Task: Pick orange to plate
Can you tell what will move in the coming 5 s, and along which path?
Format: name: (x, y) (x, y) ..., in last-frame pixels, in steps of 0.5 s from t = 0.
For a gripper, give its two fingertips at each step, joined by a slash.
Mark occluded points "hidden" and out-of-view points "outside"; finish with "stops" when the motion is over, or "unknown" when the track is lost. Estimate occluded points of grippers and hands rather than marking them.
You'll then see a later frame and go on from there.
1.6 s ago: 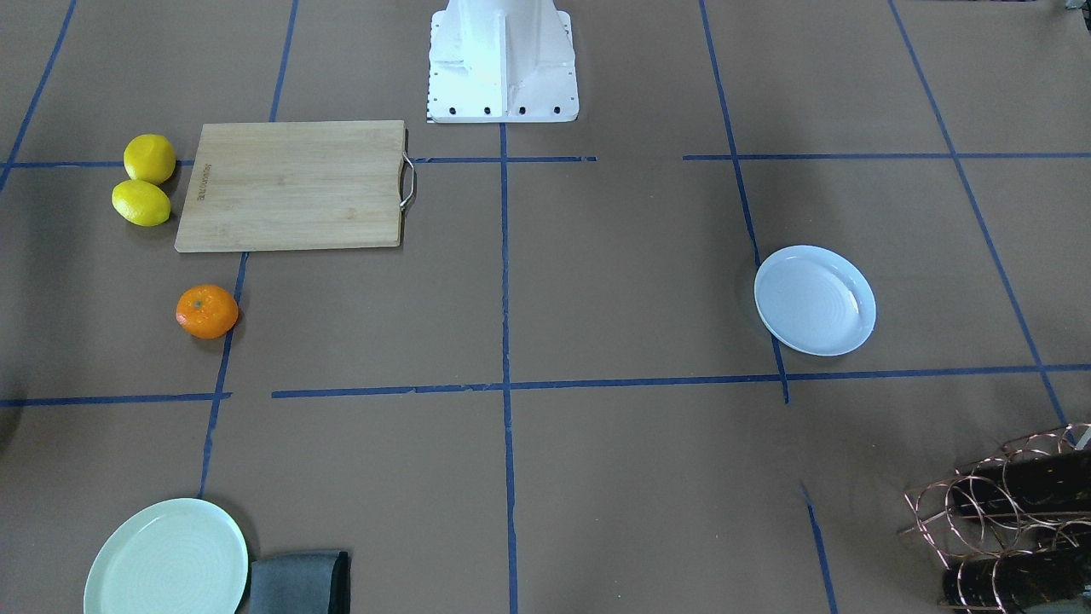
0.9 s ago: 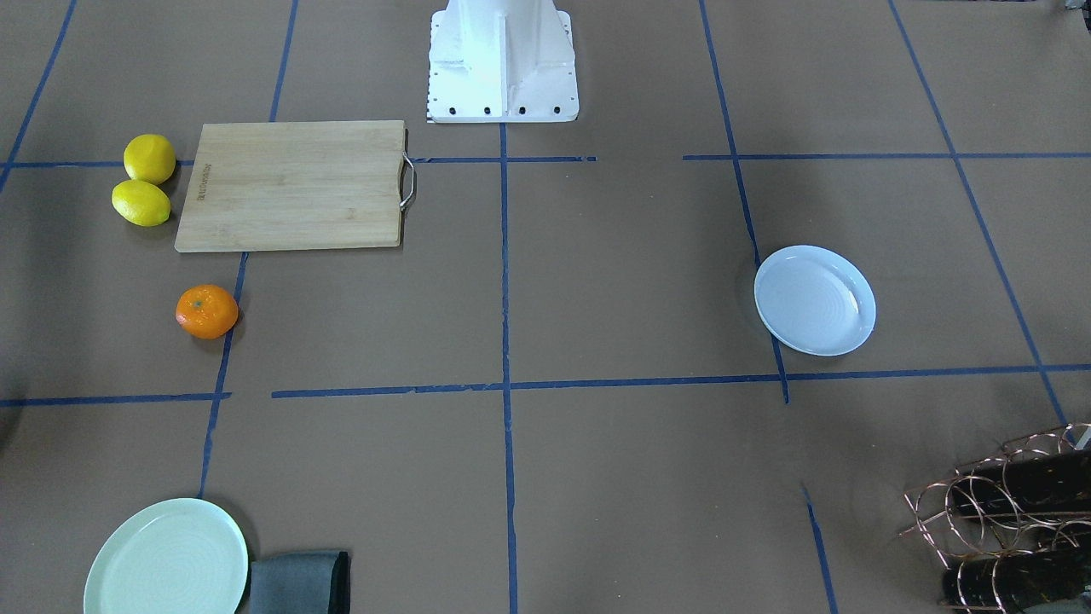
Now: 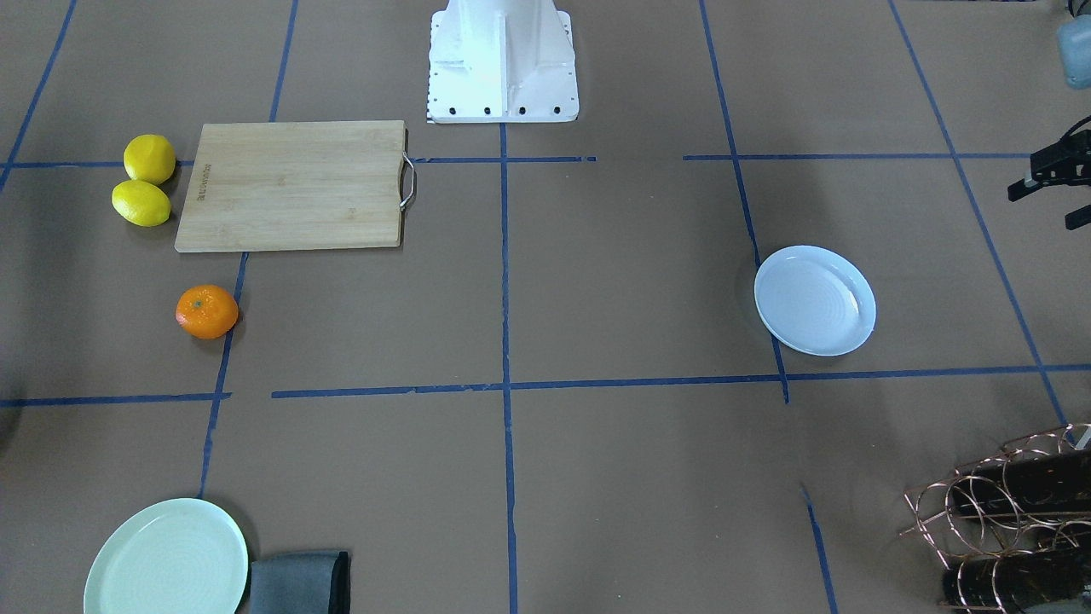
pale blue plate: (815, 300) (814, 300) (813, 300) (809, 300) (791, 299) (766, 293) (692, 299) (606, 293) (521, 288) (495, 287) (494, 287)
robot's left gripper: (1063, 224)/(1010, 197) (953, 269)/(898, 258) (907, 295)/(858, 290) (862, 298)/(819, 295) (850, 298)/(815, 294) (822, 295)/(821, 294) (726, 290)/(725, 290) (570, 275)/(568, 275) (552, 279)/(550, 279) (567, 264)/(544, 260) (592, 258)/(541, 249)
robot's right gripper: outside outside outside outside outside outside outside outside outside (15, 238)/outside (162, 273)/(94, 285)

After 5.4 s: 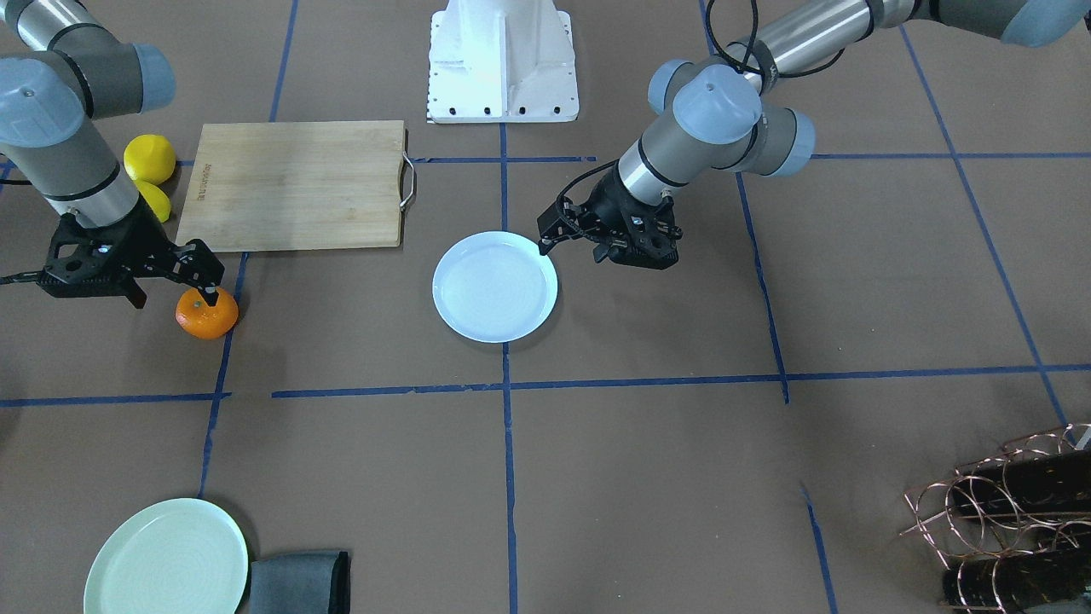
orange fruit: (206, 312) (206, 312) (206, 312) (207, 312) (209, 312) (261, 303) (381, 282) (438, 277) (470, 279) (489, 280) (491, 280)
robot's left gripper: (592, 258)/(542, 250) (593, 261)/(542, 253) (593, 262)/(542, 254) (593, 262)/(543, 254) (593, 261)/(542, 253) (590, 253)/(538, 243) (636, 211)/(586, 194) (734, 205)/(688, 192) (766, 205)/(722, 191) stops
robot's right gripper: (212, 301)/(146, 303) (230, 315)/(167, 315) (233, 316)/(170, 316) (241, 314)/(179, 313) (243, 314)/(182, 314) (259, 312)/(208, 312) (403, 289)/(355, 289) (513, 281)/(467, 279) (517, 287)/(471, 284) (515, 288)/(469, 285) (521, 276)/(466, 274)

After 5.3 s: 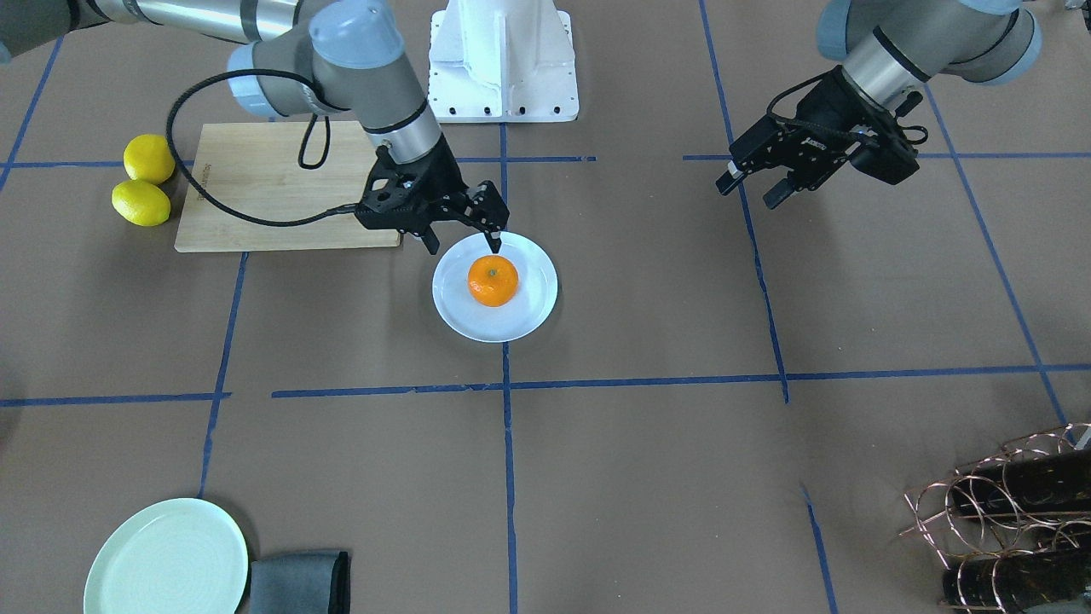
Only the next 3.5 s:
robot's left gripper: (764, 205)/(721, 191) (801, 215)/(753, 195) (925, 223)/(869, 197) outside/(1029, 210) outside outside outside outside
robot's right gripper: (495, 254)/(438, 254) (345, 244)/(288, 243) (130, 271)/(69, 275) outside outside outside outside outside

